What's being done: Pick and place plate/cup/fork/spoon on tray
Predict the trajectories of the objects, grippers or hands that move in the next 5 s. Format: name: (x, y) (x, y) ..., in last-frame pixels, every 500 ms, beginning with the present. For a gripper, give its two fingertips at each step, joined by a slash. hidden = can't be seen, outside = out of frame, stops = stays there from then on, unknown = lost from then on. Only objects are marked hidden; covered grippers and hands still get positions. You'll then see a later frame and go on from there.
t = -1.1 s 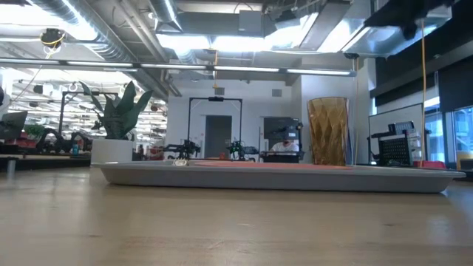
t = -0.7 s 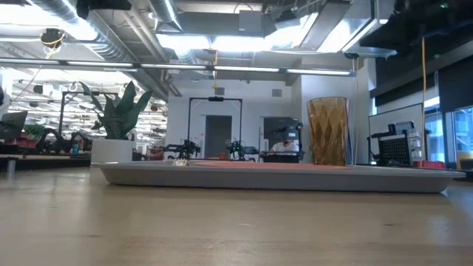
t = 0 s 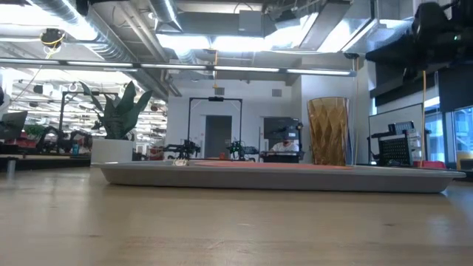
robot's left gripper: outside outside (132, 11)/(132, 11) (119, 25)/(119, 25) (134, 67)/(134, 67) (133, 83)/(133, 83) stops
robot's right gripper: (365, 57)/(365, 57) (358, 85)/(358, 85) stops

